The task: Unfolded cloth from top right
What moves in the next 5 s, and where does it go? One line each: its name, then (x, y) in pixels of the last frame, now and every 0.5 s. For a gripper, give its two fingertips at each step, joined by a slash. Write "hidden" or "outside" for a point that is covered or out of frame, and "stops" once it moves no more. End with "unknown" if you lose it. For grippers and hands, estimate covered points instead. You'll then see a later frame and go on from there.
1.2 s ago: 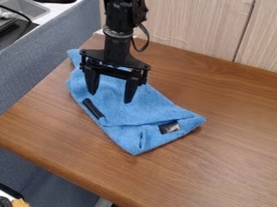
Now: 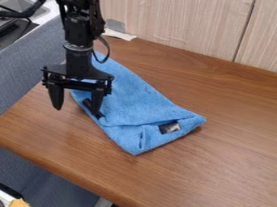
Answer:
blue cloth: (126, 105) (126, 105) (126, 105) (125, 105) (124, 105) (124, 106) (126, 102) (131, 97) (138, 99) (142, 100) (143, 100)
black robot gripper: (58, 109)/(95, 114) (66, 112)/(98, 117) (79, 115)/(97, 119) (84, 113)/(93, 116) (85, 110)/(92, 112) (99, 94)/(105, 97) (136, 78)/(142, 79) (170, 73)/(175, 75) (187, 84)/(193, 86) (192, 90)/(198, 92) (187, 89)/(209, 92)

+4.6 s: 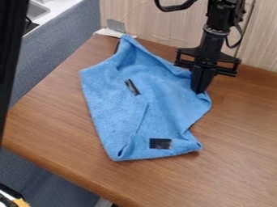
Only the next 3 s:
black robot gripper: (193, 91)/(199, 93) (186, 87)/(211, 90) (184, 72)/(219, 80) (164, 64)/(201, 70) (158, 64)/(195, 69) (151, 63)/(189, 68) (150, 63)/(187, 68)

